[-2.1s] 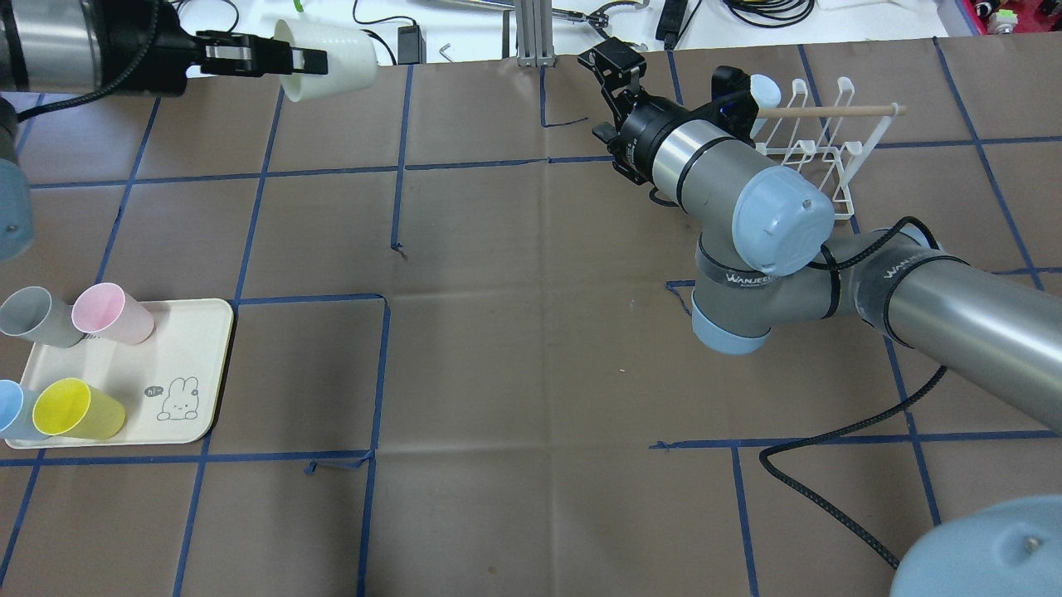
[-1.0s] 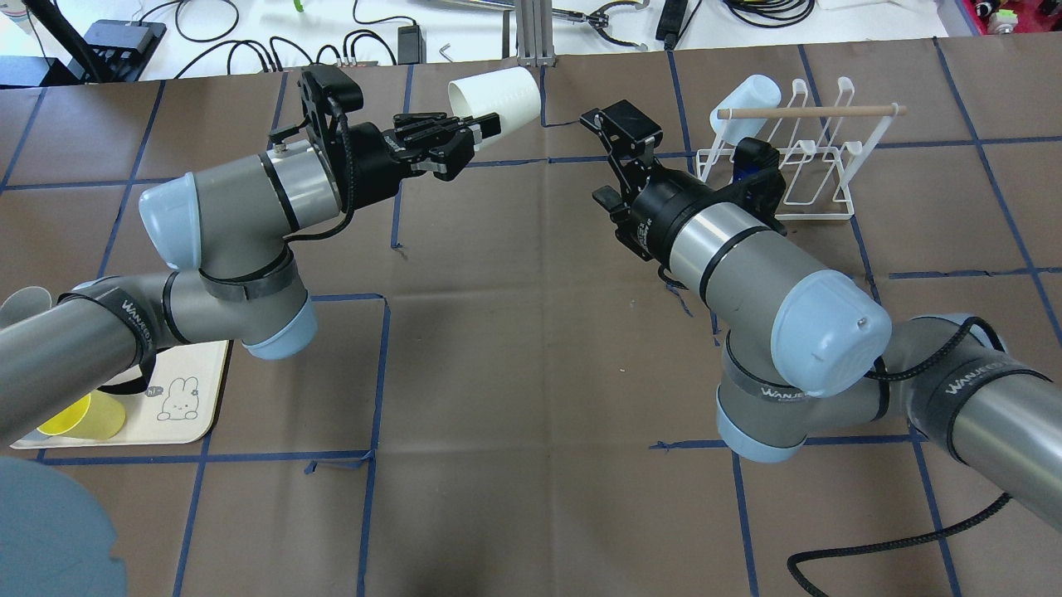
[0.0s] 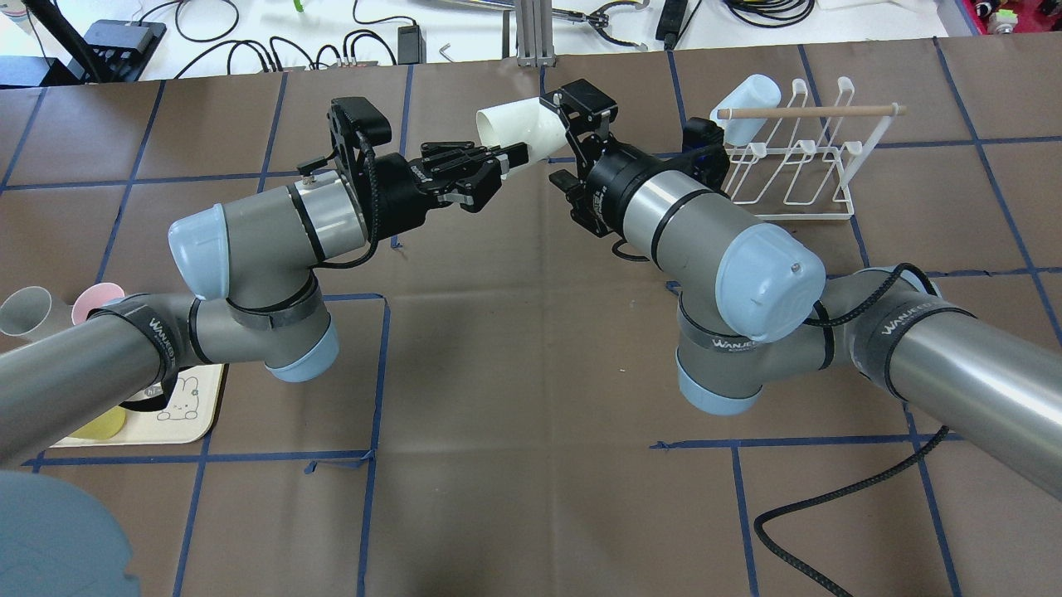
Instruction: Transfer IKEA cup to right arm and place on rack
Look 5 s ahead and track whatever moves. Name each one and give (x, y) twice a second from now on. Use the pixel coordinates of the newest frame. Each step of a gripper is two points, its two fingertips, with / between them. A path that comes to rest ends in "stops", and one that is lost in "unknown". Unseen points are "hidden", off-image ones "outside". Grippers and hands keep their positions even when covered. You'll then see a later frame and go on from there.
white cup: (523, 129) (521, 131) (521, 131) (521, 131) (520, 125) (523, 123) (540, 116) (591, 96) (689, 56) (784, 36) (843, 35)
robot's left gripper: (525, 148)/(526, 149) (526, 148)/(527, 149) (526, 149)/(527, 150) (526, 148)/(527, 149) (525, 145)/(527, 147) (501, 134)/(530, 150) (420, 124)/(456, 137) (338, 107)/(377, 96) (313, 118)/(363, 87) (274, 176)/(346, 150) (258, 210)/(342, 201)
robot's right gripper: (549, 100)/(556, 171) (536, 93)/(543, 164) (533, 94)/(540, 164) (531, 97)/(538, 160) (529, 93)/(534, 144) (528, 92)/(534, 143) (535, 85)/(541, 136) (601, 56)/(611, 103) (693, 14)/(719, 49) outside/(823, 2) outside

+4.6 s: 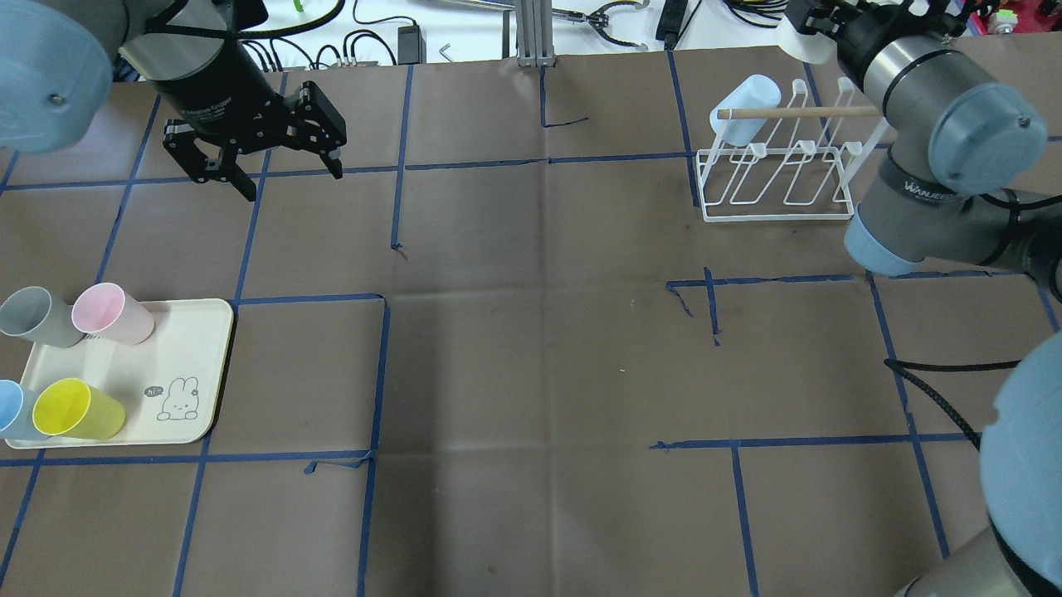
white cup: (808, 32) (855, 36) (873, 43) (863, 53) (853, 63) (843, 79) (832, 96) (826, 106) stops
robot's left gripper: (261, 192)/(338, 171) (259, 210)/(344, 203) (254, 206)/(338, 199) stops
robot's right gripper: outside (855, 0)/(904, 0) (861, 25)/(908, 24) (852, 31)/(899, 30) (837, 42)/(883, 41) (833, 55)/(879, 54) (833, 46)/(897, 45) (846, 19)/(914, 20) (842, 16)/(912, 22) (815, 72)/(889, 76) (785, 142)/(864, 147)

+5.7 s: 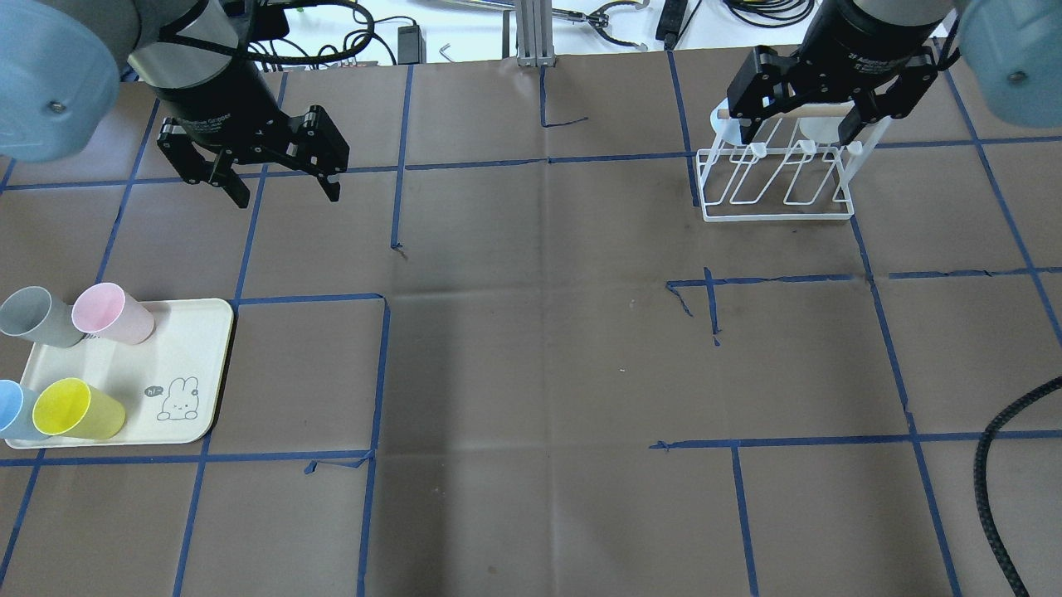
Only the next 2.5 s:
robot's right gripper: (747, 139)/(836, 141) (738, 168)/(830, 167) (740, 177)/(831, 175) stops

